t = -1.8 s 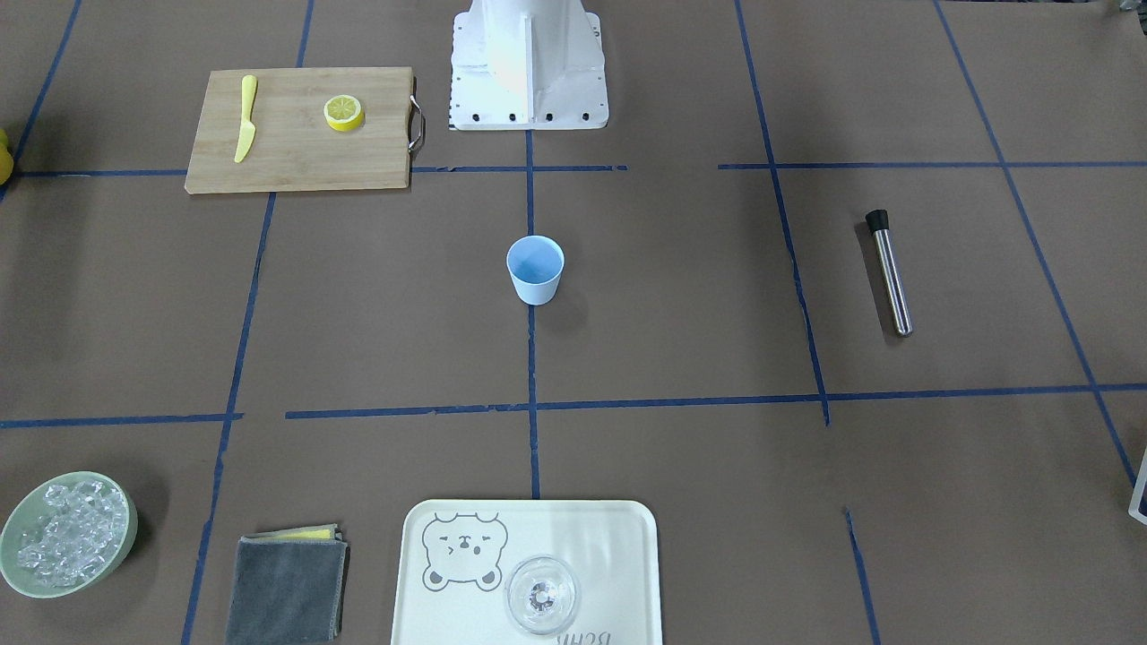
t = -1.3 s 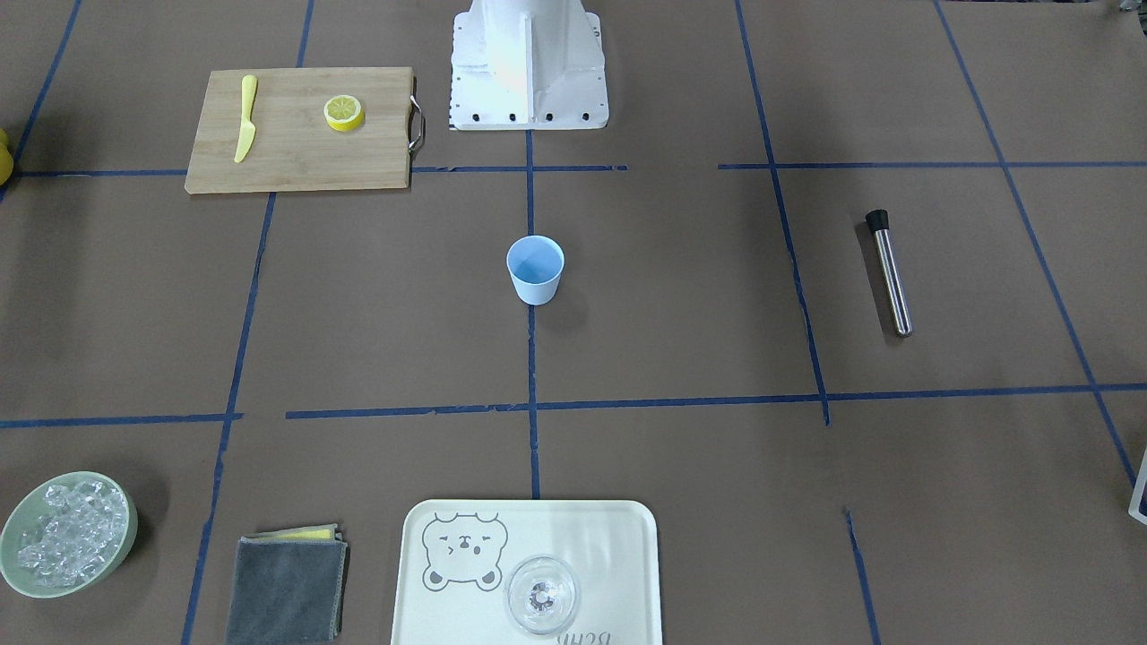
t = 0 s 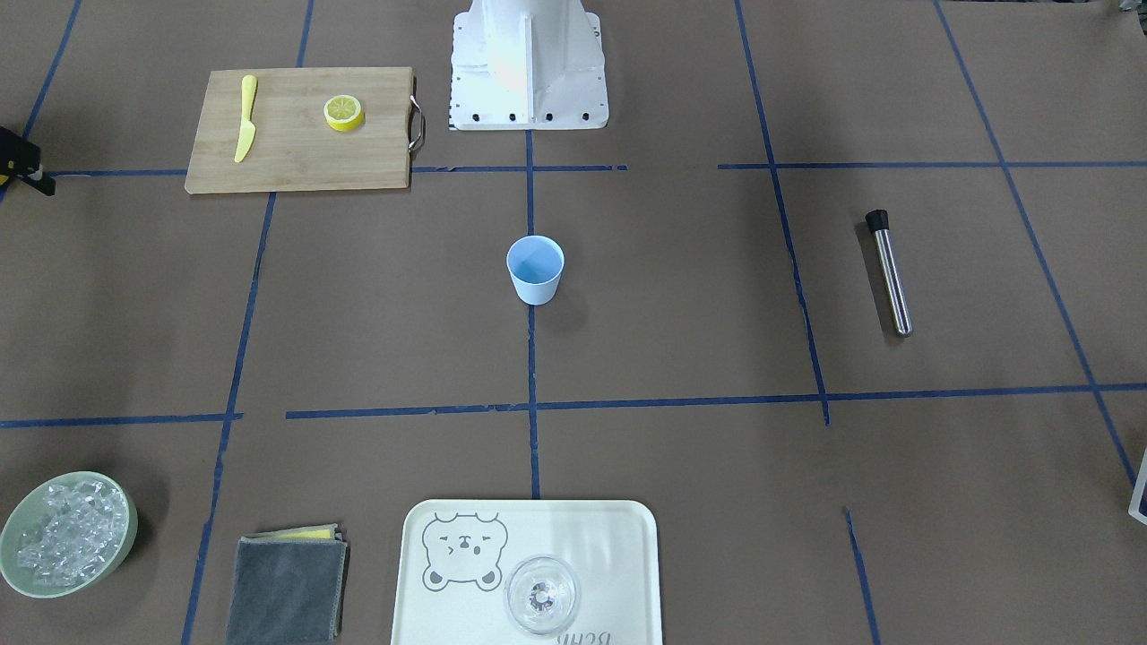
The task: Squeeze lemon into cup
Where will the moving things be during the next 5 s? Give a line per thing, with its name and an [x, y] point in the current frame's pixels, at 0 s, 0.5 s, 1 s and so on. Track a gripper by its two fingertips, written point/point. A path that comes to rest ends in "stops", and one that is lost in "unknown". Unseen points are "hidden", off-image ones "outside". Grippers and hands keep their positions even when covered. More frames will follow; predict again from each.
yellow lemon slice: [342, 111] [342, 111] [342, 111] [342, 111] [342, 111] [342, 111] [341, 111] [338, 111] [336, 112] [359, 122] [402, 138]
robot's right gripper: [50, 191]/outside [231, 168]/[171, 178] [349, 96]/[296, 101] [366, 85]/[314, 86] [369, 96]/[318, 96] [368, 105]/[318, 104] [364, 111]/[320, 110] [361, 115]/[323, 114] [358, 118]/[325, 117] [356, 117]/[323, 116] [382, 117]/[348, 116]

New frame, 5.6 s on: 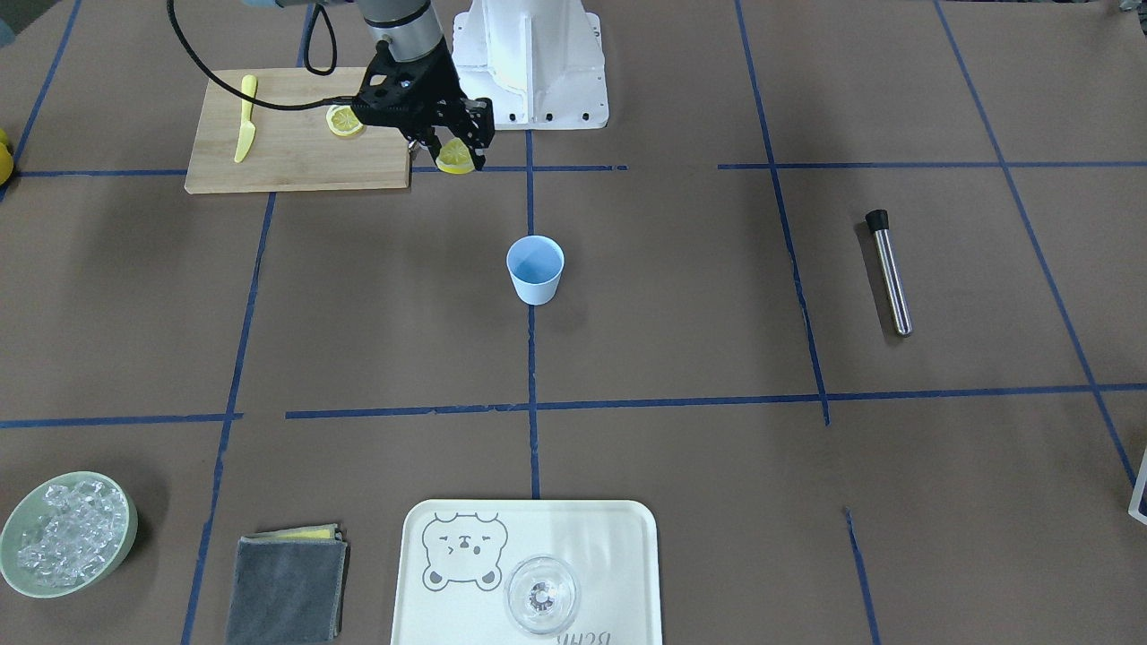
yellow lemon slice: [455, 158] [509, 212] [523, 229] [528, 240] [530, 253] [533, 265] stops
robot's left gripper: outside outside outside outside outside outside outside [1135, 238]/[1074, 214] [1027, 272]/[970, 256] [964, 297]/[909, 289] [928, 312]/[878, 308]
robot's right gripper: [478, 166]/[442, 163] [535, 223]/[497, 216] [550, 239]/[512, 231] [553, 249]/[515, 240] [554, 255]/[514, 245] [557, 256]/[509, 245] [553, 249]/[496, 236] [458, 216]/[400, 204] [382, 206]/[321, 199] [330, 195]/[268, 189] [327, 190]/[265, 185]

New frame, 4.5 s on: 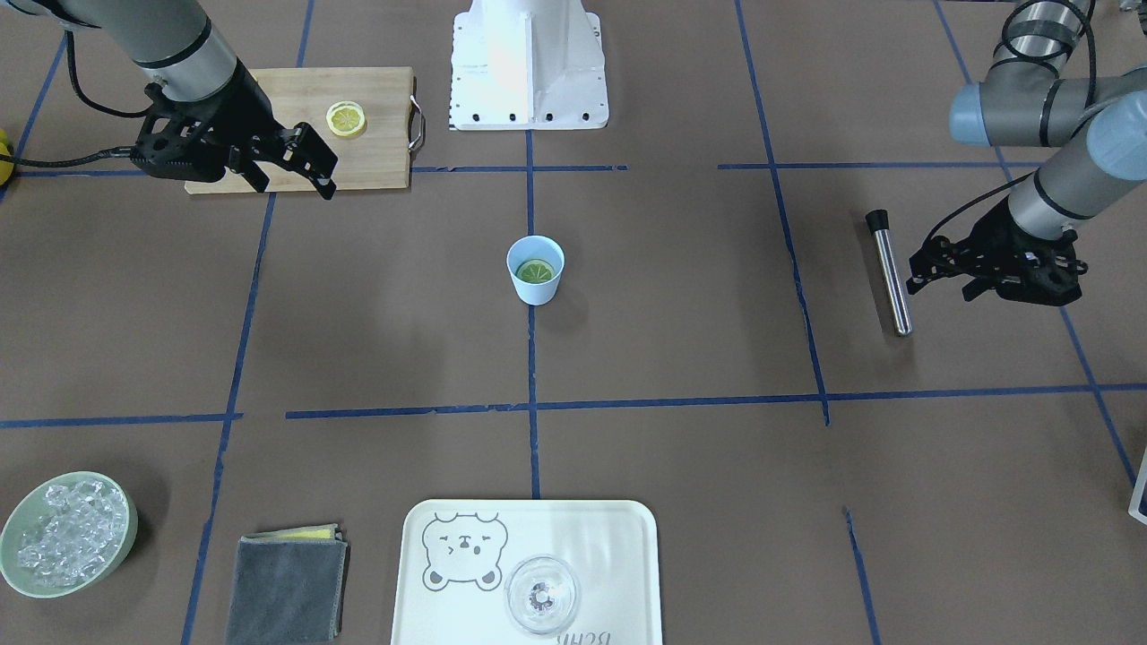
steel muddler with black tip: [889, 272] [889, 272] [888, 272] [886, 272] [840, 262] [768, 246] [708, 229] [671, 210] [619, 201] [561, 195] [559, 203]
robot's left gripper: [964, 297]/[909, 289] [928, 312]/[878, 308] [921, 316]/[877, 313] [902, 317]/[885, 316] [871, 310]/[852, 305] [790, 290]/[769, 281] [708, 264]/[685, 255] [676, 243]/[652, 235] [638, 226]/[613, 216] [578, 201]/[553, 188] [592, 201]/[567, 188]
robot's right gripper: [330, 195]/[268, 189] [327, 190]/[265, 185] [326, 190]/[264, 186] [322, 188]/[260, 184] [320, 177]/[258, 173] [317, 168]/[255, 166] [317, 168]/[256, 166] [317, 170]/[255, 167] stops

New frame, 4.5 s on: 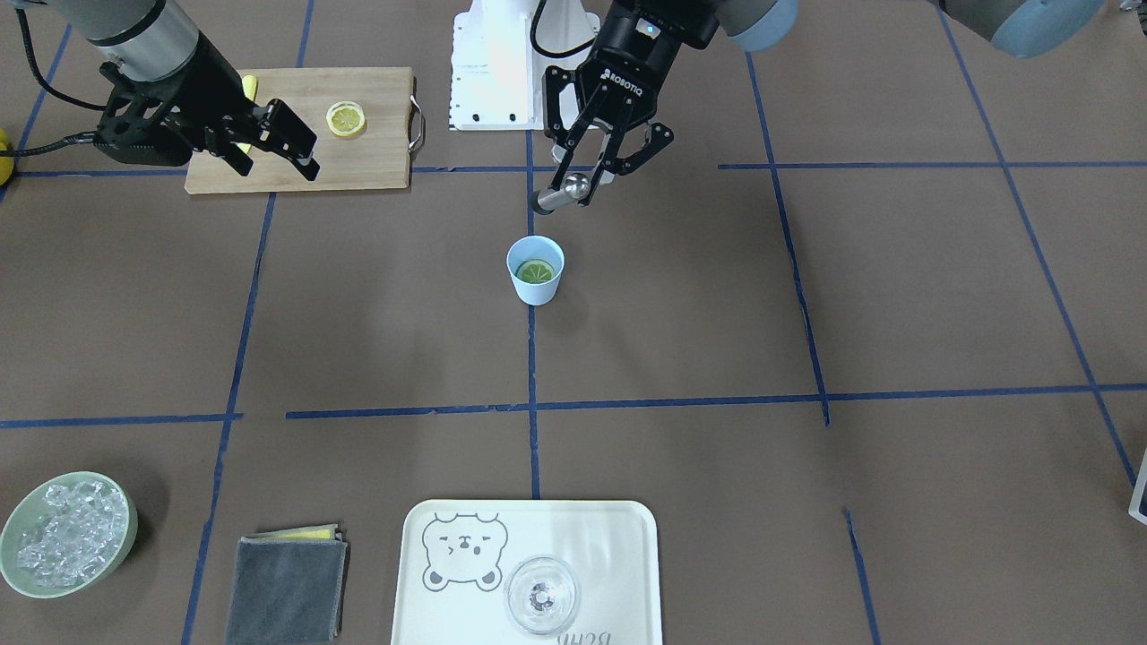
steel muddler with black tip: [561, 195] [559, 203] [557, 211] [550, 214] [543, 212] [544, 215] [545, 221] [545, 232] [545, 242] [542, 247] [540, 251]
robot's left gripper: [578, 201]/[553, 188] [592, 201]/[567, 188] [598, 203]/[573, 195] [566, 205]/[543, 197] [558, 201]/[535, 193] [560, 203]/[536, 195] [564, 208]/[540, 201] [561, 218]/[537, 212] [557, 234]/[534, 228] [555, 249]/[533, 243] [549, 243]/[527, 238]

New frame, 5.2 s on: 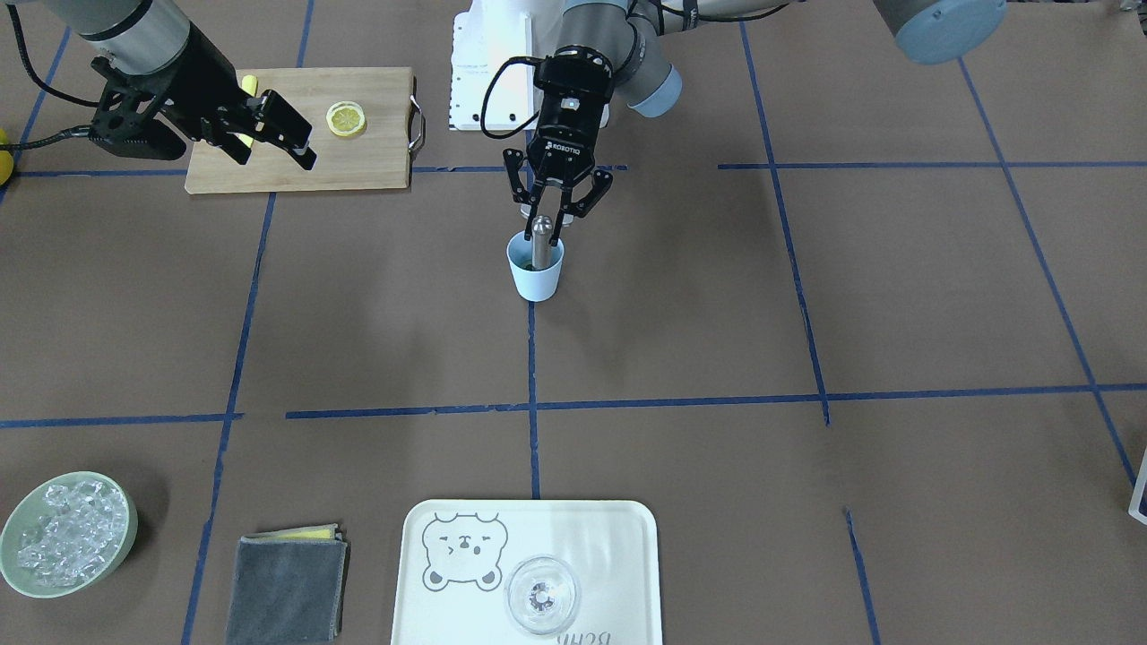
steel muddler with black tip: [539, 253] [526, 212] [538, 190] [607, 206] [677, 223] [757, 236] [848, 245] [940, 254] [929, 259] [915, 263] [903, 267]
robot's left gripper: [548, 241]/[526, 236] [537, 208]/[514, 201] [527, 154]/[501, 143] [574, 202]/[551, 191] [656, 243]/[634, 235] [800, 279]/[779, 270] [927, 266]/[907, 257] [956, 295]/[937, 293] [950, 316]/[931, 317] [922, 310]/[903, 310] [918, 309]/[899, 310]

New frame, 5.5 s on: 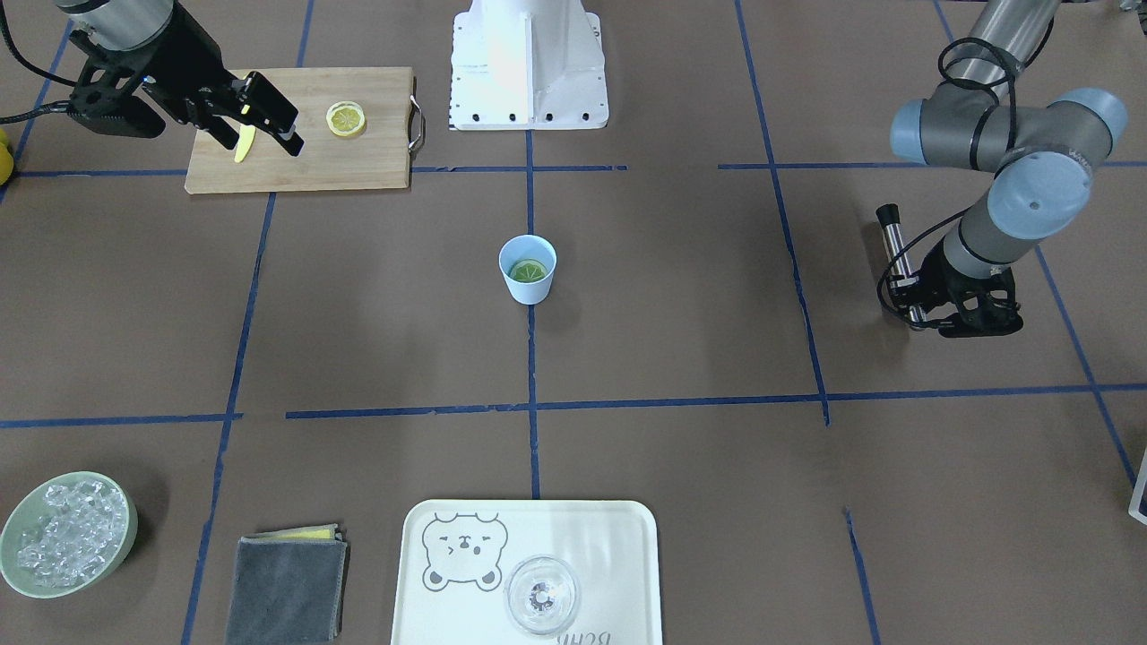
robot's left gripper: [917, 310]/[898, 310] [913, 310]/[893, 310] [932, 307]/[878, 308] [959, 304]/[900, 301] [1112, 287]/[1036, 272] outside outside outside outside outside outside
robot's right gripper: [298, 150]/[238, 145] [298, 150]/[238, 145] [298, 150]/[239, 145] [291, 153]/[231, 147] [234, 162]/[170, 158] [79, 180]/[11, 184] outside outside outside outside outside

